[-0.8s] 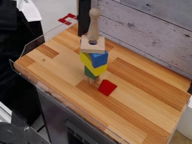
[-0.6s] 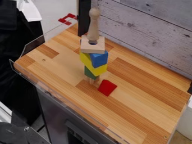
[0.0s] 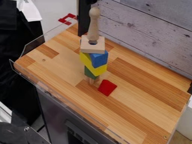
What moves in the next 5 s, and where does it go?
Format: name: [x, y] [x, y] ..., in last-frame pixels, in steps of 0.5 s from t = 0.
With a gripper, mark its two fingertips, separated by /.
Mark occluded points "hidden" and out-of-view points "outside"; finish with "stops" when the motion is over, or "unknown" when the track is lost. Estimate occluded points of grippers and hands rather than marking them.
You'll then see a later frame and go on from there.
wooden peg figure: [94, 26] [93, 26] [97, 27] [100, 27] [100, 27] [101, 15] [91, 1] [77, 9] [72, 25] [67, 40] [64, 49]
black robot gripper: [68, 0]/[91, 3] [76, 2]/[100, 13] [87, 14]/[111, 29] [88, 21]/[112, 35] [89, 25]/[106, 33] [90, 14]/[103, 19] [91, 2]/[104, 6] outside outside outside [50, 25]/[72, 31]

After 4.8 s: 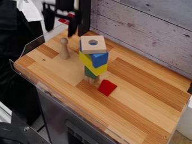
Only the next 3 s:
black robot gripper: [49, 31]/[71, 36] [52, 15]/[73, 24] [54, 8]/[77, 19] [59, 15]/[86, 26] [68, 25]/[100, 32] [69, 31]/[104, 32] [65, 29]/[100, 31]

